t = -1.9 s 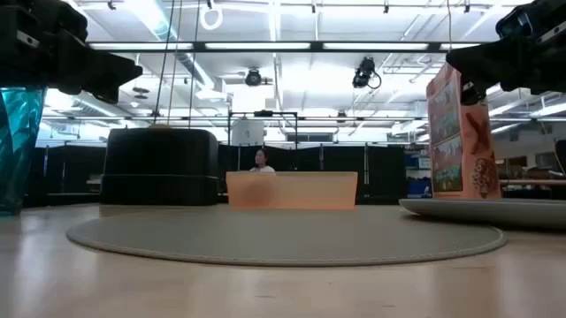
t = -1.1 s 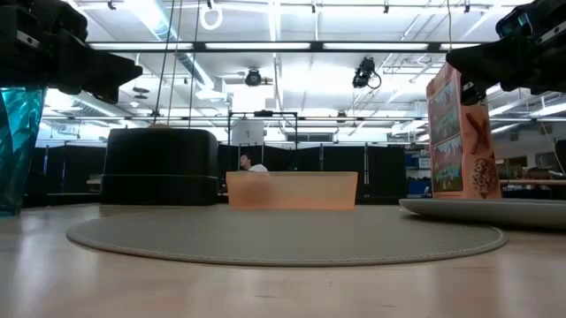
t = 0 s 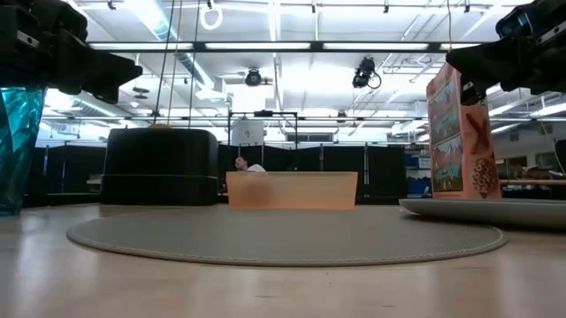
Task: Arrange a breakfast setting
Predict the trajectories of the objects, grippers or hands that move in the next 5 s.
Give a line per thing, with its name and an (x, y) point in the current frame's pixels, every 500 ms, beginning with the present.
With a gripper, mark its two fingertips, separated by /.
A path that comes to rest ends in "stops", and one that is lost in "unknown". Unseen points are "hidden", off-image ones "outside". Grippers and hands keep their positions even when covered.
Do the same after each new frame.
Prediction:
gray plate: (508, 213) (508, 213) (508, 213) (508, 213) (508, 213) (508, 213) (508, 213) (508, 213) (508, 213) (505, 212) (490, 211)
robot's left gripper: (140, 72)/(133, 67) (141, 72)/(133, 67) (140, 72)/(133, 67) (141, 71)/(133, 65) (147, 12)/(141, 3) outside (276, 12)/(274, 5) (372, 77)/(373, 74) (426, 161)/(431, 165) (430, 204)/(431, 212) (427, 202)/(418, 213)

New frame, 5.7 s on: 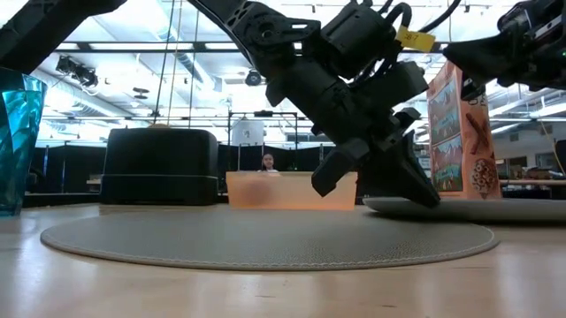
gray plate: (469, 210) (424, 184) (327, 174) (217, 196) (210, 217) (210, 217) (176, 199) (118, 168) (85, 190) (69, 216) (71, 231)
round gray placemat: (270, 238) (270, 238) (270, 238) (270, 238) (270, 238) (270, 238) (265, 237) (257, 235) (253, 236) stops
robot's left gripper: (435, 199)/(434, 199) (418, 149)/(418, 150) (248, 95)/(248, 95) outside (132, 139)/(98, 137) (144, 222)/(104, 233) (133, 218)/(130, 219) outside outside outside outside
robot's right gripper: (445, 50)/(442, 53) (444, 58)/(441, 61) (455, 47)/(451, 52) (458, 0)/(456, 4) outside outside/(398, 2) outside/(399, 0) outside outside (368, 36)/(366, 39) (311, 183)/(311, 183)

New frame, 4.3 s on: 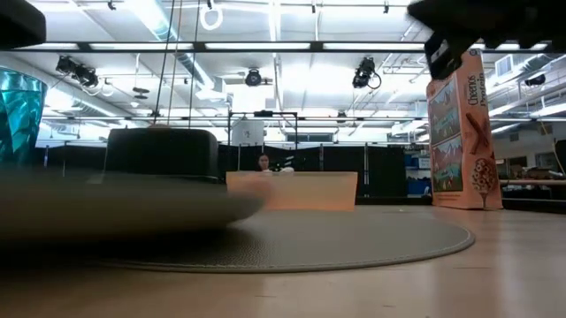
gray plate: (69, 210) (70, 225) (73, 231) (129, 226) (123, 228) (119, 229) stops
round gray placemat: (251, 238) (251, 238) (251, 237) (294, 227) (309, 229) stops
robot's left gripper: outside outside (263, 69)/(249, 51) (228, 55)/(217, 48) (212, 72)/(205, 69) (207, 74)/(200, 73) (57, 50)/(45, 28) outside outside outside outside
robot's right gripper: (405, 16)/(403, 19) (322, 138)/(322, 138) (312, 214)/(312, 214) (339, 213)/(339, 213) (341, 199)/(341, 199) (328, 128)/(329, 131) (320, 120)/(323, 125) (304, 149)/(309, 150) (302, 114)/(304, 115) (298, 95)/(300, 98) (292, 83)/(295, 89)

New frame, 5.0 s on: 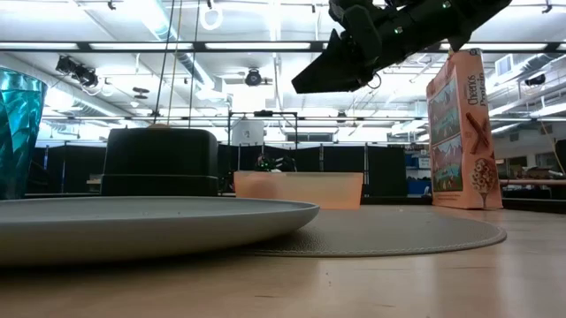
pale pink bowl: hidden hidden hidden (167, 39) (284, 109) (309, 172) (307, 181) stops
robot's left gripper: outside outside outside (192, 76)/(192, 75) (270, 138)/(271, 138) (282, 171)/(283, 171) (277, 174)/(279, 173) (274, 150)/(278, 147) (269, 58)/(266, 49) (224, 17)/(217, 4) (87, 33)/(66, 17)
robot's right gripper: (292, 83)/(295, 89) (291, 81)/(294, 86) (292, 82)/(295, 88) (372, 107)/(370, 106) (414, 134)/(410, 131) (434, 142)/(432, 140) (430, 140)/(427, 139) (424, 106)/(425, 105) (420, 90)/(424, 92) (325, 87)/(332, 88) (256, 124)/(277, 120)

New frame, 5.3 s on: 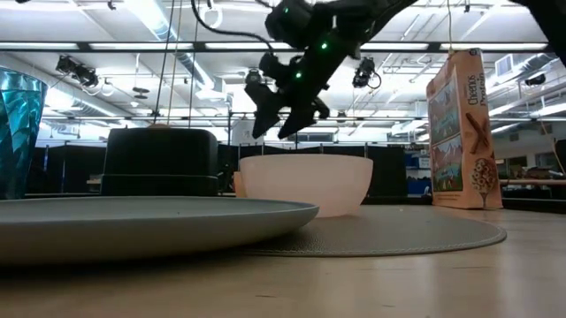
robot's left gripper: outside outside outside outside (84, 5)/outside (106, 14)/(94, 0) (106, 13)/outside (112, 11)/outside (112, 10)/outside outside outside
robot's right gripper: (254, 135)/(279, 137) (252, 170)/(271, 167) (277, 177)/(294, 173) (261, 171)/(276, 168) (263, 176)/(275, 178) (270, 179)/(280, 179) (272, 166)/(278, 165) (255, 174)/(263, 179) (290, 162)/(296, 161) (310, 151)/(305, 145) (304, 177)/(299, 168)

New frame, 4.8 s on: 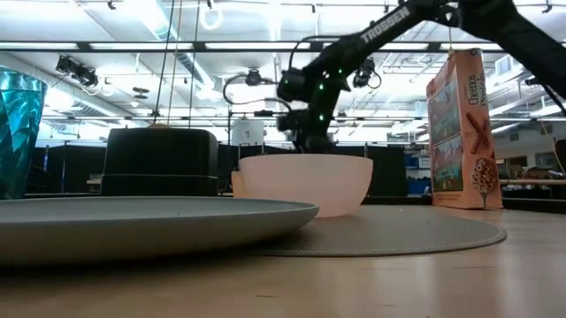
red apple: hidden hidden hidden hidden hidden hidden (319, 102) (339, 46) (324, 21) (287, 33) (282, 34)
robot's left gripper: outside outside outside outside outside outside outside outside (221, 6)/outside outside (276, 1)/outside
robot's right gripper: (301, 178)/(295, 170) (315, 178)/(305, 169) (319, 189)/(306, 181) (324, 184)/(315, 176) (326, 183)/(311, 177) (328, 205)/(317, 201) (311, 130)/(308, 133) (325, 47)/(319, 64) (300, 17)/(296, 38) (260, 29)/(264, 43) (253, 39)/(264, 48)

